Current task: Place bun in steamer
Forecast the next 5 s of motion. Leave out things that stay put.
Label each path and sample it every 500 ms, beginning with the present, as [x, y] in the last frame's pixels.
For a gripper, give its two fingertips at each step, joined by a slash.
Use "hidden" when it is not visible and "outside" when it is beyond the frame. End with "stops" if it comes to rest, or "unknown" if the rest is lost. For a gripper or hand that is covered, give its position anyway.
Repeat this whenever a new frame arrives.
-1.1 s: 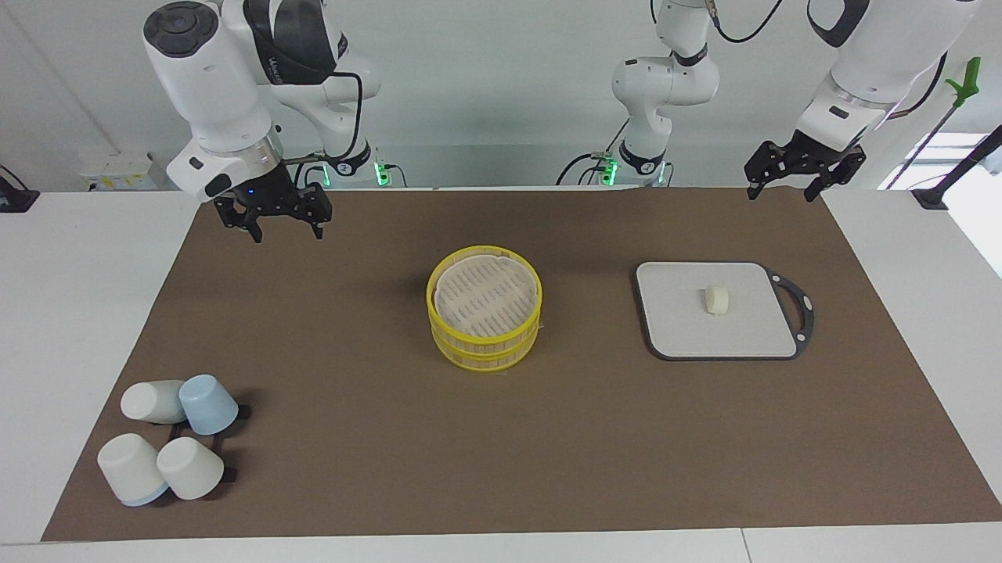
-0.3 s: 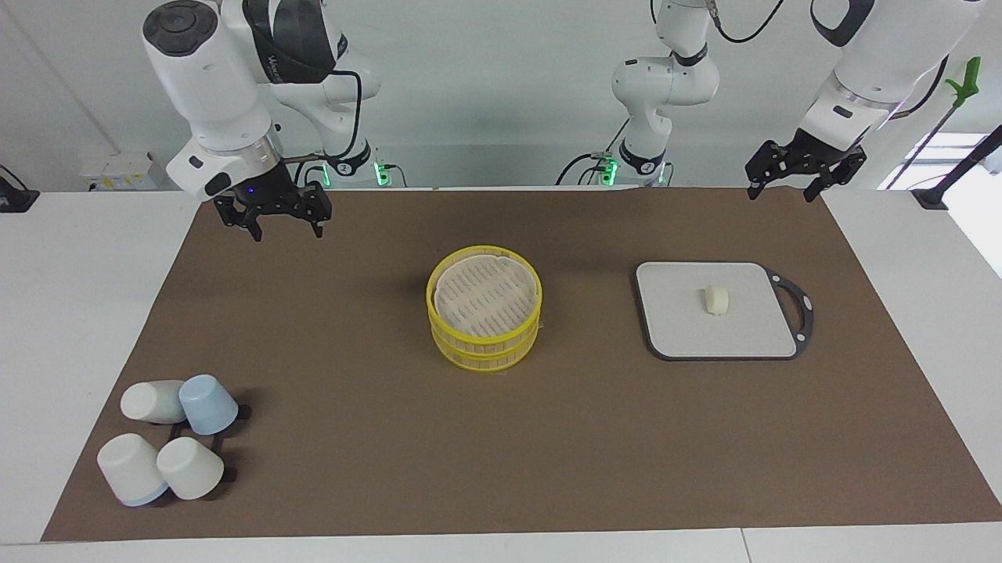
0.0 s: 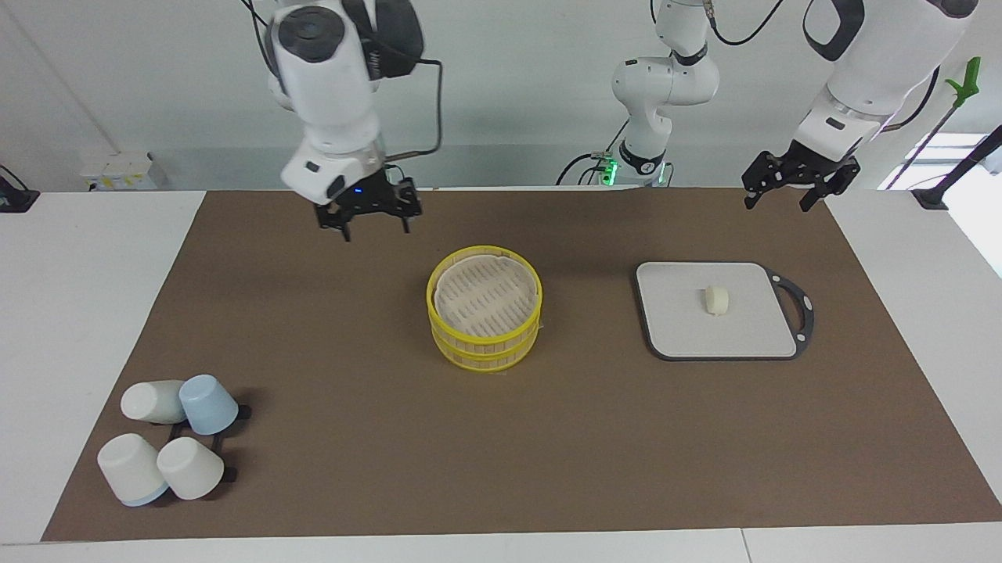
yellow-rimmed steamer lid: [484, 299] [484, 299] [484, 299] [481, 297] [383, 294] [254, 300] [268, 301] [287, 302] [337, 301] [472, 295] [480, 298]
small white bun: [716, 299] [716, 299] [716, 299] [721, 303] [685, 293] [540, 295] [496, 311] [494, 312] [493, 313] hidden hidden
robot's left gripper: [752, 207]/[803, 209] [713, 274]/[754, 278] [704, 296]/[733, 298] [713, 299]/[726, 300] [691, 289]/[704, 287] [506, 291]/[519, 288] [488, 315]/[501, 312] [479, 310]/[515, 300] [641, 257]/[684, 246] [748, 223]/[795, 221] [749, 209]/[799, 207]
robot's right gripper: [353, 238]/[406, 231] [520, 299]/[565, 295] [523, 296]/[560, 293] [532, 289]/[536, 289] [439, 281]/[444, 280] [317, 282]/[323, 280] [330, 280]/[336, 279] [331, 279]/[336, 278] [400, 291]/[405, 290] [528, 282]/[533, 281] [531, 288]/[536, 287]

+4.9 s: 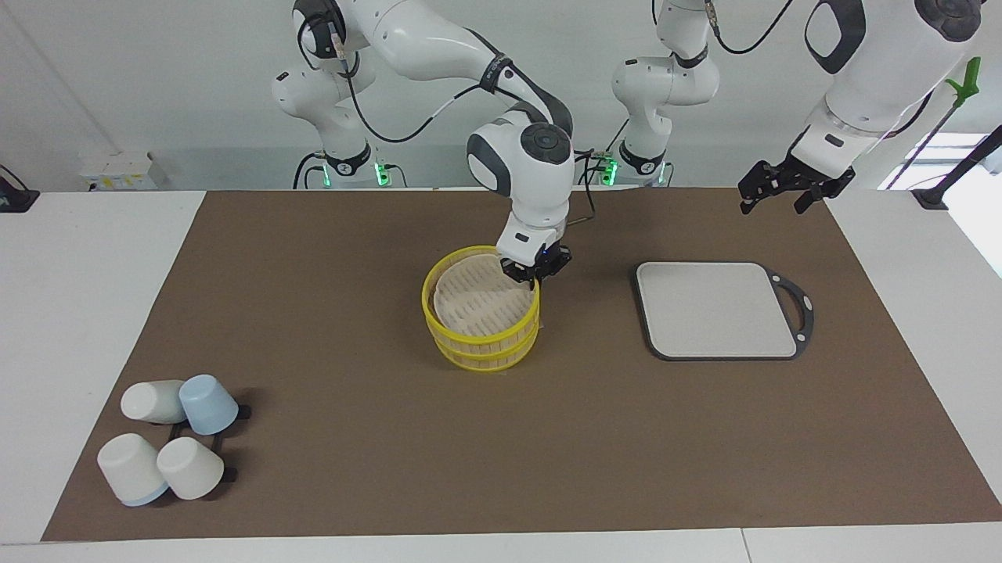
robot's right gripper: [532, 289]/[536, 288] [529, 287]/[533, 286] [533, 292]/[537, 291] [537, 296]/[541, 295] [536, 309]/[555, 304] [522, 300]/[566, 289] [421, 281]/[471, 280] [289, 219]/[343, 218] [271, 229]/[324, 227] [259, 237]/[312, 236] [255, 238]/[309, 235]

